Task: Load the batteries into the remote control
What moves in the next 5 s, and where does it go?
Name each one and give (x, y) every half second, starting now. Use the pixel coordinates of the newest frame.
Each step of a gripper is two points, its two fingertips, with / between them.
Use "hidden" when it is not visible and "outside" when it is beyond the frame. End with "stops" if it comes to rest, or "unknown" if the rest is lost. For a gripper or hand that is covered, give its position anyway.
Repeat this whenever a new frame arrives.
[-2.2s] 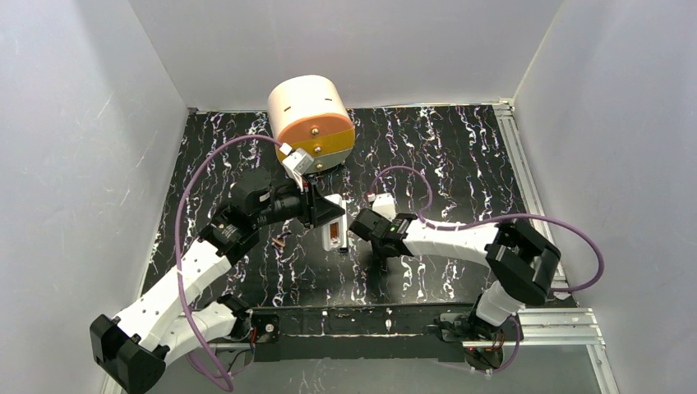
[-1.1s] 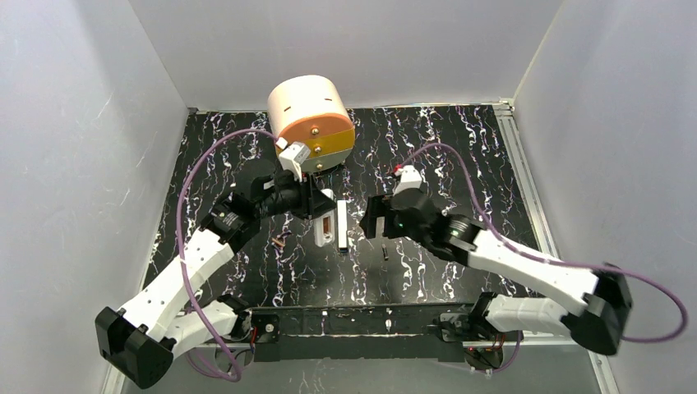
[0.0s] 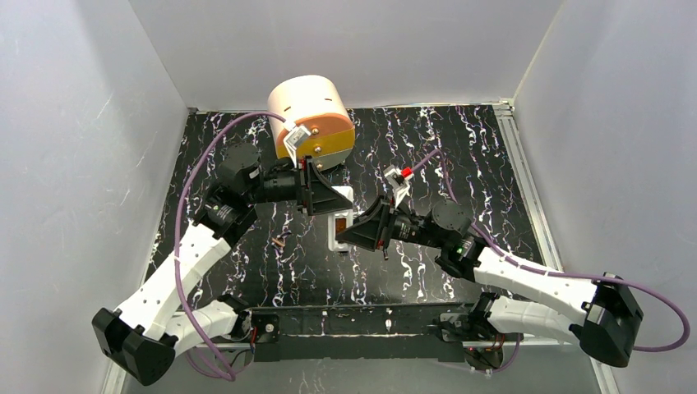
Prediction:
white remote control: (341, 218) (334, 214) (319, 209) (300, 217) (300, 217) (300, 218) (302, 219) (326, 217) (340, 210) stops
robot's left gripper: (351, 199)/(353, 203) (349, 196)/(351, 198) (314, 188)/(319, 188) (299, 196)/(305, 196) (300, 197)/(306, 197) (301, 198)/(306, 198) (303, 200)/(308, 200) (332, 199)/(336, 200) (341, 189)/(344, 187) stops
robot's right gripper: (336, 233)/(337, 230) (335, 238)/(337, 228) (341, 222)/(358, 216) (378, 233)/(395, 231) (383, 246)/(393, 244) (383, 250)/(389, 249) (384, 247)/(384, 247) (372, 212)/(372, 212) (352, 188)/(353, 188) (347, 195)/(347, 194) (345, 202)/(349, 200)

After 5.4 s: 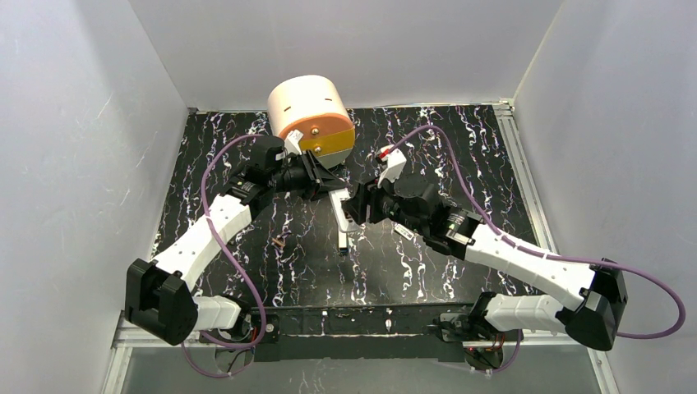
white remote control: (341, 205) (337, 197) (334, 192) (332, 190) (332, 193) (332, 196) stops
robot's left gripper: (343, 188)/(346, 185) (340, 183)/(343, 180) (330, 170)/(332, 168) (331, 170)/(333, 167) (331, 174)/(334, 172) (332, 176)/(335, 174) stops
robot's right gripper: (342, 204)/(358, 197) (348, 195)/(369, 195) (358, 186)/(364, 199) (340, 187)/(341, 204) (335, 184)/(334, 202) (333, 185)/(330, 200) (330, 188)/(327, 199) (329, 190)/(327, 196) (332, 184)/(328, 198) (337, 195)/(336, 200) (336, 199)/(336, 201)

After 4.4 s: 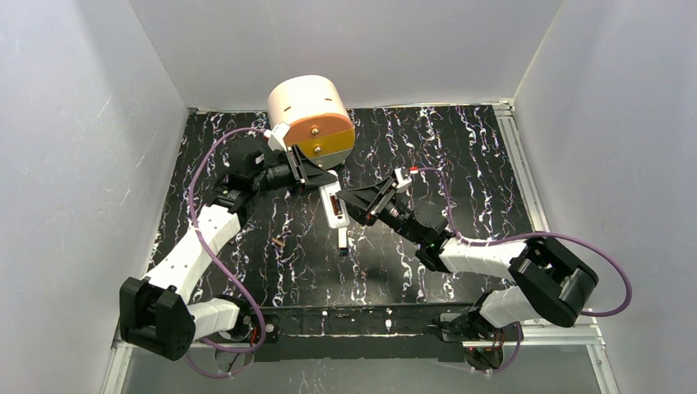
white remote control: (333, 199) (333, 199) (332, 200) (331, 203) (331, 204) (330, 205) (304, 207) (257, 209) (236, 215) (219, 220) (214, 222)
small black battery: (338, 205) (338, 205) (337, 206) (335, 210) (334, 210) (333, 212) (323, 213) hidden hidden hidden hidden
robot's left gripper: (334, 180)/(336, 177) (334, 181)/(336, 178) (333, 181)/(336, 178) (334, 184)/(337, 182) (334, 184)/(336, 183) (334, 186)/(336, 184) (303, 188)/(308, 187) (247, 190)/(253, 189) (227, 193)/(233, 192) (202, 200)/(209, 197) (200, 200)/(208, 198)
robot's right gripper: (338, 192)/(336, 199) (335, 199)/(336, 201) (338, 198)/(341, 204) (333, 207)/(338, 209) (332, 206)/(335, 206) (333, 207)/(341, 207) (342, 202)/(354, 202) (308, 216)/(321, 216) (283, 228)/(300, 230) (280, 231)/(296, 233) (277, 230)/(294, 231)

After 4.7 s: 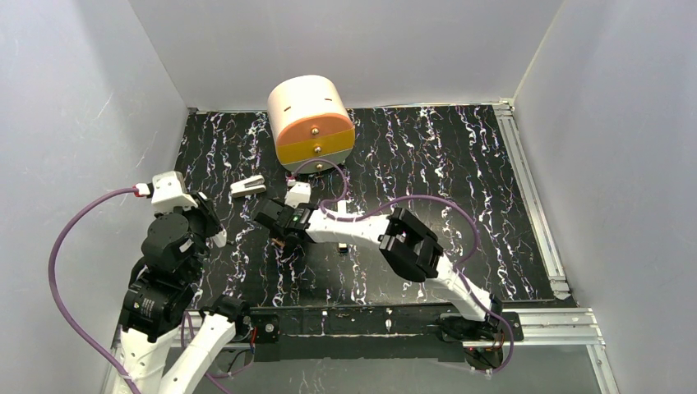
white remote control: (213, 222) (214, 222) (214, 222) (217, 222) (221, 221) (224, 219) (230, 219) (262, 217) (316, 207) (341, 199) (344, 203)
small black battery: hidden hidden hidden hidden hidden hidden hidden hidden (320, 213) (344, 205) (348, 209)
robot's left gripper: (201, 200)/(208, 198) (200, 200)/(208, 198) (202, 201)/(209, 199) (206, 201)/(213, 199) (211, 199)/(218, 197) (213, 198)/(220, 196) (217, 198)/(225, 196) (258, 200)/(265, 199) (318, 188)/(322, 188) (346, 177)/(349, 176) (344, 190)/(346, 188)
robot's right gripper: (280, 231)/(296, 233) (280, 230)/(297, 231) (284, 234)/(301, 232) (291, 235)/(299, 233) (295, 237)/(303, 235) (296, 243)/(301, 241) (300, 241)/(301, 241) (325, 238)/(326, 237) (375, 202)/(376, 202) (368, 193)/(369, 193) (347, 206)/(349, 205)

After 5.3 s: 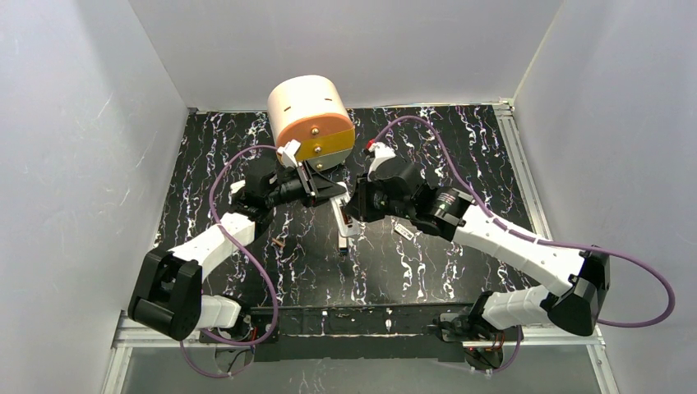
white remote control: (343, 209) (343, 208) (343, 208) (343, 208) (342, 209) (341, 210) (342, 205) (343, 200) (341, 188) (341, 177) (341, 177)
small black battery: (348, 216) hidden hidden hidden hidden hidden hidden (348, 202) (348, 193) (346, 180) (346, 181)
small black battery: hidden hidden hidden hidden hidden hidden hidden (344, 205) (344, 195) (343, 183) (343, 183)
robot's left gripper: (344, 192)/(346, 189) (343, 190)/(345, 188) (343, 190)/(345, 187) (343, 190)/(345, 187) (343, 191)/(344, 189) (343, 192)/(345, 190) (343, 192)/(345, 190) (342, 186)/(343, 183) (338, 171)/(338, 166) (337, 159)/(335, 154) (336, 158)/(334, 154)
robot's right gripper: (345, 210)/(347, 209) (347, 216)/(350, 215) (347, 217)/(351, 216) (346, 216)/(349, 215) (348, 216)/(350, 216) (346, 222)/(347, 221) (341, 219)/(350, 215) (348, 199)/(374, 198) (350, 185)/(365, 194) (341, 183)/(350, 193) (345, 180)/(352, 191)

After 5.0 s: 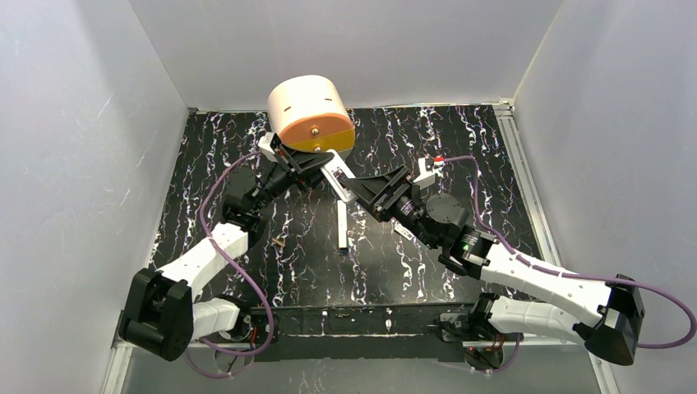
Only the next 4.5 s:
white remote control: (341, 177) (341, 177) (341, 178) (341, 179) (341, 181) (342, 186) (343, 195) stops
small black battery: (346, 181) (346, 181) (346, 181) (346, 182) (346, 185) (346, 191) (346, 200) stops
small black battery: (343, 183) (343, 183) (343, 183) (342, 184) (342, 187) (342, 193) (342, 201) stops
robot's left gripper: (336, 158)/(334, 154) (336, 159)/(334, 155) (336, 159)/(334, 155) (336, 160)/(334, 156) (335, 162)/(334, 158) (337, 168)/(336, 165) (343, 173)/(343, 171) stops
robot's right gripper: (345, 180)/(352, 191) (347, 181)/(352, 191) (342, 183)/(346, 191) (340, 184)/(343, 190) (341, 186)/(344, 192) (345, 183)/(354, 190) (337, 202)/(342, 202) (343, 200)/(350, 200) stops

